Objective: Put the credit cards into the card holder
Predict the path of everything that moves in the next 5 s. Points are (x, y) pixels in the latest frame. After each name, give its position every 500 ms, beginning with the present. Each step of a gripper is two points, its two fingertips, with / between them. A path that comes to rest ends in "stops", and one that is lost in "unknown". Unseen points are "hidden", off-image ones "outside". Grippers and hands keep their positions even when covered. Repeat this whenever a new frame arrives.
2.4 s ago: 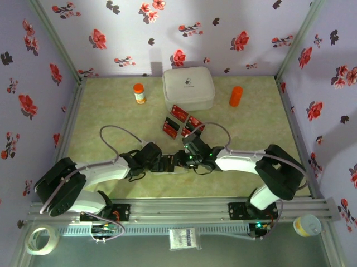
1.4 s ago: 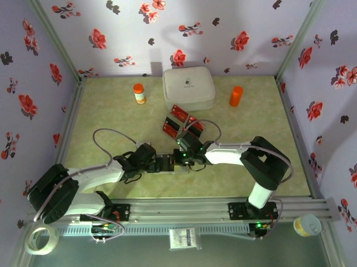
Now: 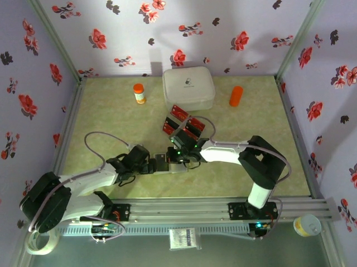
robot's left gripper: (134, 166)/(152, 164) (134, 166)/(152, 164) (134, 165)/(152, 164) (134, 165)/(152, 164) (130, 165)/(149, 163) (136, 159)/(154, 157) (147, 157)/(166, 155) (152, 161)/(171, 161) (152, 161)/(171, 162) (154, 160)/(173, 161) (153, 163)/(170, 164)
robot's right gripper: (168, 159)/(168, 159) (169, 161)/(169, 161) (166, 161)/(166, 161) (166, 160)/(166, 160) (166, 160)/(166, 160) (167, 158)/(167, 158) (177, 152)/(177, 152) (182, 156)/(182, 156) (181, 157)/(181, 157) (177, 157)/(177, 157) (175, 157)/(175, 157)

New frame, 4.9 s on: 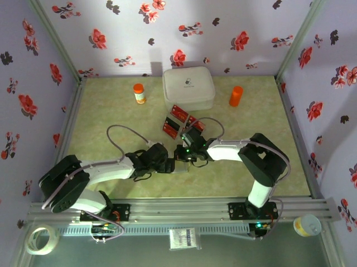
robot's left gripper: (153, 163)/(171, 164) (153, 163)/(169, 164) (153, 163)/(169, 164) (152, 163)/(169, 164) (146, 158)/(165, 158) (132, 160)/(150, 157) (130, 163)/(149, 159) (131, 164)/(149, 160) (133, 166)/(151, 163) (137, 167)/(155, 165) (137, 167)/(156, 166)
robot's right gripper: (175, 157)/(175, 157) (173, 155)/(178, 156) (172, 155)/(179, 157) (171, 155)/(176, 157) (167, 152)/(175, 156) (156, 156)/(166, 159) (156, 156)/(164, 159) (161, 158)/(161, 158) stops

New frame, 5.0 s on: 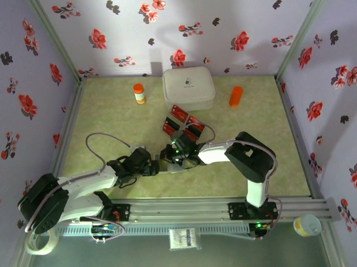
red VIP credit card: (190, 135) (190, 135) hidden hidden hidden (190, 136) (189, 135) (189, 135) hidden (181, 146) (177, 149)
robot's right gripper: (161, 157)/(161, 157) (163, 155)/(163, 155) (163, 157)/(163, 157) (163, 157)/(164, 157) (171, 137)/(174, 138) (185, 133)/(191, 132) (189, 133)/(194, 131) (190, 132)/(192, 132) (190, 129)/(190, 128) (183, 137)/(183, 137) (177, 152)/(177, 153)

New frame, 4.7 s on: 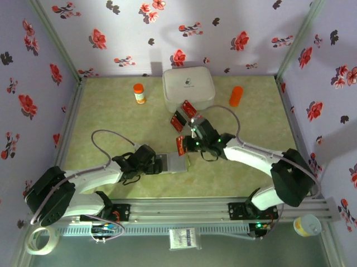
red VIP credit card: (181, 146) (176, 150) (171, 155) (170, 155) (170, 155) (170, 155) (172, 154) (173, 157) stops
robot's right gripper: (183, 144)/(184, 144) (176, 152)/(176, 152) (175, 153)/(175, 153) (174, 154)/(174, 154) (174, 154)/(175, 154) (174, 154)/(174, 154) (176, 152)/(177, 152) (177, 155)/(177, 155) stops

